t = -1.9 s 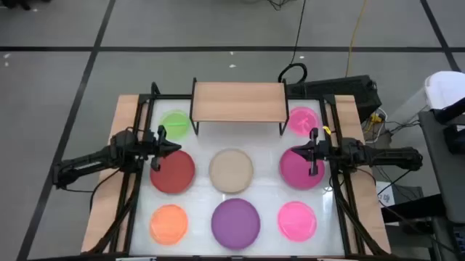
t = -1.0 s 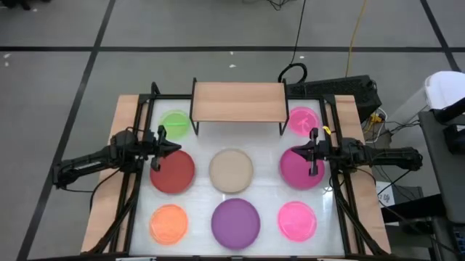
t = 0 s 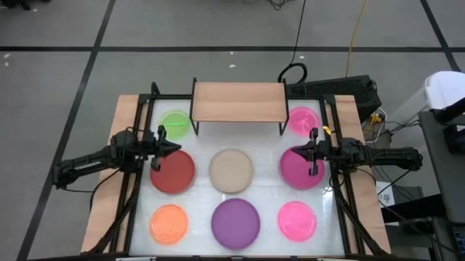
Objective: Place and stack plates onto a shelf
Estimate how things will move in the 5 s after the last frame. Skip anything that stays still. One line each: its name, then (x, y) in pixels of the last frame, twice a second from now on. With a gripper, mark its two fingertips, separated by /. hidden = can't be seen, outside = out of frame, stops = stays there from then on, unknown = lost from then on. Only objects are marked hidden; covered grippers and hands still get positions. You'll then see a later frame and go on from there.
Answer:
robot's right gripper: (291, 151)/(291, 151) (291, 151)/(291, 151) (291, 151)/(291, 151) (291, 151)/(291, 151) (291, 151)/(291, 151) (291, 151)/(291, 151) (291, 151)/(291, 151) (291, 151)/(291, 151) (293, 147)/(293, 147) (305, 134)/(305, 134) (290, 136)/(290, 136)

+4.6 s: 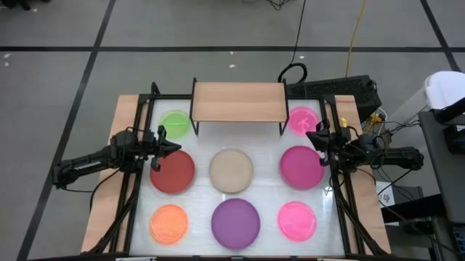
beige plate: (231, 171) (231, 171) (231, 171) (231, 171) (231, 171) (231, 171) (229, 154) (227, 137) (223, 113) (219, 94) (220, 95)
robot's right gripper: (304, 135)/(304, 135) (284, 140)/(284, 139) (268, 146)/(268, 145) (254, 167)/(252, 160) (251, 180)/(249, 173) (249, 185)/(247, 178) (247, 180)/(245, 175) (238, 180)/(238, 180) (221, 124)/(221, 124) (216, 117)/(216, 117) (216, 113)/(217, 110)

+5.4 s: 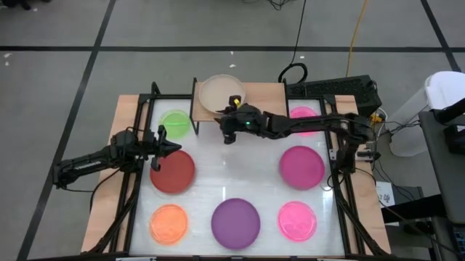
robot's left gripper: (181, 147)/(181, 148) (181, 147)/(181, 148) (181, 147)/(181, 148) (181, 146)/(180, 147) (157, 135)/(157, 136) (174, 137)/(174, 138) (192, 148)/(192, 148) (191, 152)/(191, 152) (193, 153)/(193, 153) (191, 173)/(192, 173) (169, 194)/(169, 194)
robot's right gripper: (215, 117)/(216, 111) (247, 133)/(248, 127) (269, 146)/(271, 140) stops

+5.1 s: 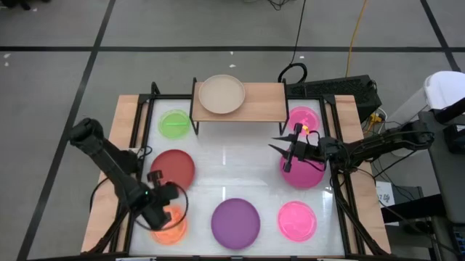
red plate: (172, 171) (172, 171) (171, 168) (178, 166) (191, 151) (204, 127) (218, 103) (224, 93) stops
robot's left gripper: (171, 195)/(171, 195) (178, 191)/(178, 195) (179, 186)/(181, 192) (180, 188)/(181, 188) (200, 157)/(200, 158) (221, 113)/(221, 115) (222, 108)/(222, 109) (220, 101)/(221, 109) (201, 122)/(204, 128) (202, 135)/(206, 140) (202, 132)/(206, 137)
robot's right gripper: (269, 143)/(270, 138) (269, 143)/(270, 138) (268, 144)/(270, 139) (268, 144)/(270, 139) (268, 144)/(270, 139) (268, 145)/(270, 139) (268, 145)/(269, 140) (268, 145)/(269, 140) (271, 139)/(273, 134) (276, 146)/(277, 141) (284, 177)/(283, 172)

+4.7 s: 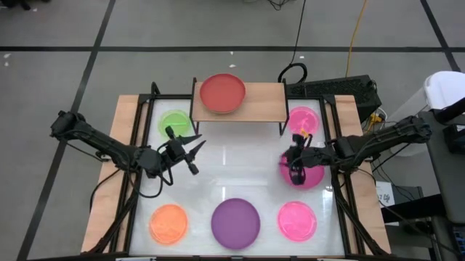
magenta plate: (302, 167) (302, 167) (302, 167) (297, 165) (291, 161) (285, 157) (264, 130) (243, 103) (229, 89) (224, 93) (222, 91)
robot's left gripper: (202, 134)/(206, 140) (202, 131)/(206, 136) (202, 131)/(206, 136) (202, 131)/(206, 137) (202, 131)/(206, 137) (202, 131)/(206, 137) (201, 130)/(205, 135) (202, 127)/(206, 132) (202, 126)/(206, 131) (202, 126)/(206, 130) (208, 133)/(211, 138)
robot's right gripper: (279, 163)/(279, 158) (285, 180)/(284, 175) (283, 180)/(282, 175) (283, 181)/(283, 176) (282, 183)/(282, 179) (281, 178)/(281, 178) (261, 164)/(261, 164) (239, 121)/(239, 121) (226, 107)/(226, 106) (223, 112)/(224, 107) (228, 116)/(229, 111)

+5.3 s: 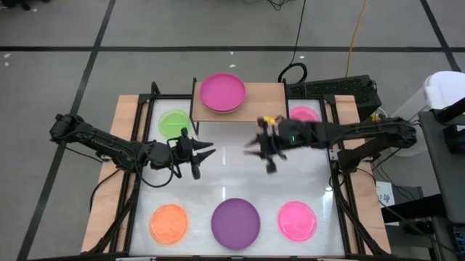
purple plate: (235, 223) (235, 223) (235, 223) (235, 223) (235, 223) (235, 223) (235, 223) (234, 214) (232, 204) (231, 180) (232, 123)
robot's left gripper: (214, 144)/(215, 150) (222, 155)/(223, 160) (238, 168)/(239, 173) (242, 187)/(240, 193) (244, 192)/(242, 198) (239, 197)/(237, 202) (238, 196)/(237, 201) (237, 194)/(236, 198) (238, 189)/(238, 190) (233, 156)/(233, 157) (206, 77)/(206, 77)
robot's right gripper: (244, 151)/(243, 147) (261, 167)/(261, 164) (262, 161)/(261, 157) stops

